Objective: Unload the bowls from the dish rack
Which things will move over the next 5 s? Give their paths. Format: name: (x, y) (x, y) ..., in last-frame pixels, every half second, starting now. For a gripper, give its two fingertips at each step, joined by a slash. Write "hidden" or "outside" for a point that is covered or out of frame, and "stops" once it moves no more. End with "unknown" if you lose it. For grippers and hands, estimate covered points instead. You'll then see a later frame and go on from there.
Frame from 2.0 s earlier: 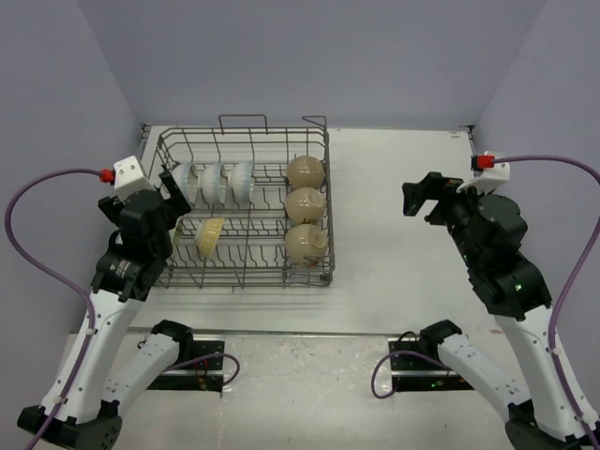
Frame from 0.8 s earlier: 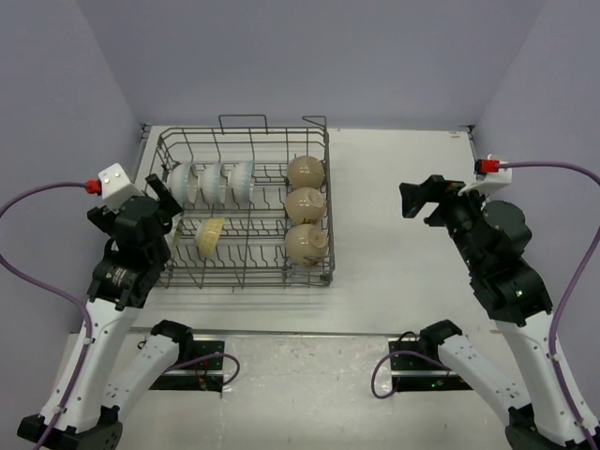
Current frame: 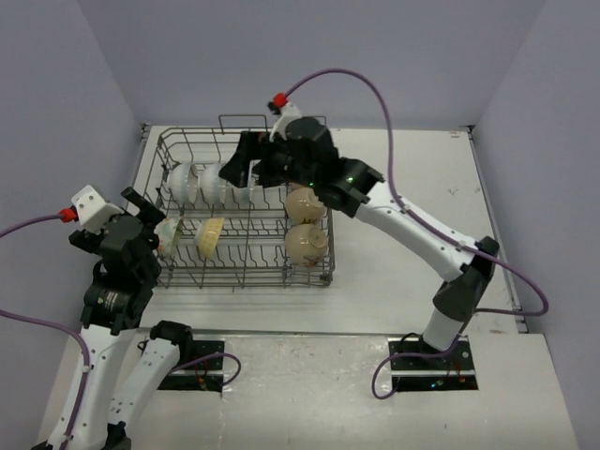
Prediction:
robot's right gripper: (221, 172)/(252, 169) (197, 216)/(229, 222) (202, 227)/(230, 236) (201, 231)/(224, 242) (203, 229)/(223, 241) (203, 229)/(225, 239) (201, 217)/(223, 226) (200, 223)/(221, 233) (196, 222)/(214, 232) (200, 228)/(210, 234) (205, 233)/(208, 235)

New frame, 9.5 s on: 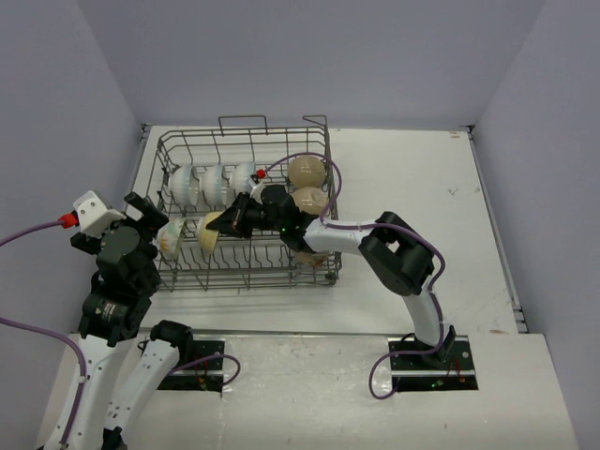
yellow patterned bowl: (210, 233) (210, 231) (209, 230) (209, 229) (208, 228) (207, 226) (205, 225) (195, 152) (342, 96) (419, 128) (411, 165)
robot's left gripper: (110, 224)/(144, 199) (110, 224)/(144, 199) (110, 225)/(144, 199) (110, 225)/(144, 199) (110, 224)/(144, 199) (110, 225)/(144, 199) (110, 225)/(144, 199) (110, 224)/(144, 199) (111, 224)/(145, 199) (120, 220)/(156, 198) (123, 219)/(159, 198)
robot's right gripper: (207, 225)/(208, 226) (207, 224)/(208, 224) (207, 222)/(207, 223) (206, 220)/(206, 221) (205, 220)/(206, 221) (205, 219)/(205, 219) (204, 217)/(204, 218) (205, 146)/(204, 146) (330, 85)/(331, 86) (397, 134)/(398, 134) (392, 169)/(392, 169)

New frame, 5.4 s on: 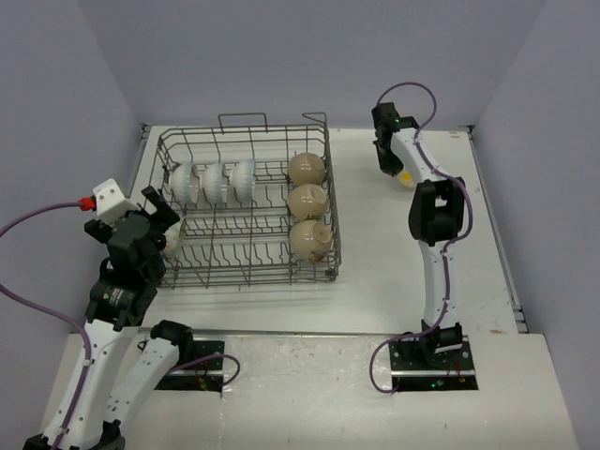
robot's left gripper: (122, 219)/(159, 198) (122, 219)/(159, 198) (120, 215)/(156, 193) (82, 199)/(119, 168) (75, 216)/(111, 187) (89, 217)/(125, 189) (93, 217)/(129, 191) stops
robot's right gripper: (395, 175)/(396, 174) (396, 176)/(402, 175) (387, 134)/(423, 130) (250, 142)/(279, 144) (170, 213)/(200, 217) (165, 222)/(190, 227) (162, 228)/(180, 233) (162, 223)/(175, 228) (164, 227)/(171, 230) (167, 233)/(168, 234) (166, 231)/(167, 232)

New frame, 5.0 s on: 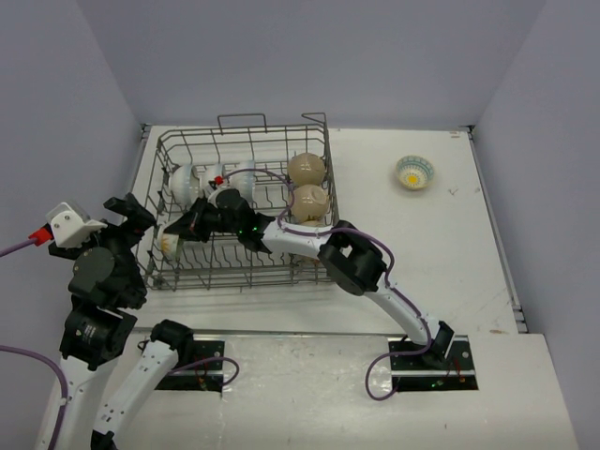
white floral bowl: (170, 240) (167, 233) (168, 210) (268, 111) (438, 119) (438, 152) (428, 166) (422, 168) stops
robot's left gripper: (94, 220)/(129, 193) (94, 221)/(130, 194) (91, 223)/(125, 196) (96, 221)/(131, 194) (126, 207)/(164, 189) (135, 205)/(174, 190) (136, 205)/(175, 190) (137, 204)/(176, 190) (143, 203)/(182, 190) (152, 197)/(190, 185) (165, 182)/(203, 172)
robot's right gripper: (166, 232)/(167, 232) (165, 228)/(166, 229) (156, 207)/(157, 208) (267, 103)/(268, 104) (435, 107)/(436, 107) (415, 164)/(417, 164) (411, 167)/(413, 167) (402, 172)/(408, 171) (399, 157)/(418, 156) (336, 119)/(367, 120) (299, 154)/(327, 155)

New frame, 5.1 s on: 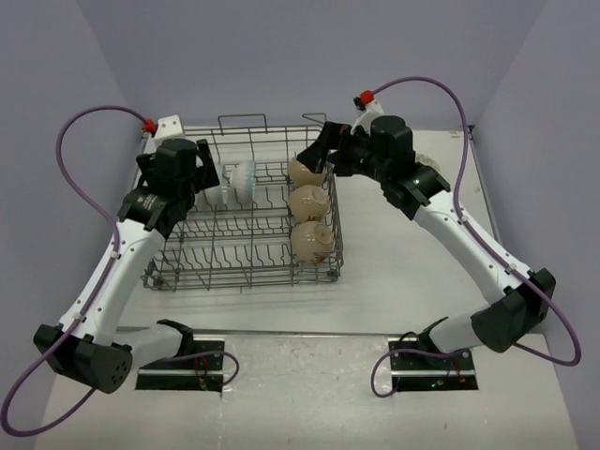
wire dish rack: (243, 206) (243, 206) (243, 206) (243, 206) (243, 206) (243, 206) (244, 209) (246, 212) (249, 215) stops
robot's left gripper: (167, 180)/(205, 171) (134, 182)/(174, 165) (147, 195)/(186, 182) stops
robot's right gripper: (299, 157)/(326, 157) (246, 147)/(270, 149) (245, 166)/(267, 172) (242, 174)/(260, 180) (236, 178)/(248, 183) (235, 179)/(241, 182) (235, 179)/(239, 181) (236, 179)/(239, 181) (238, 179)/(241, 181) stops

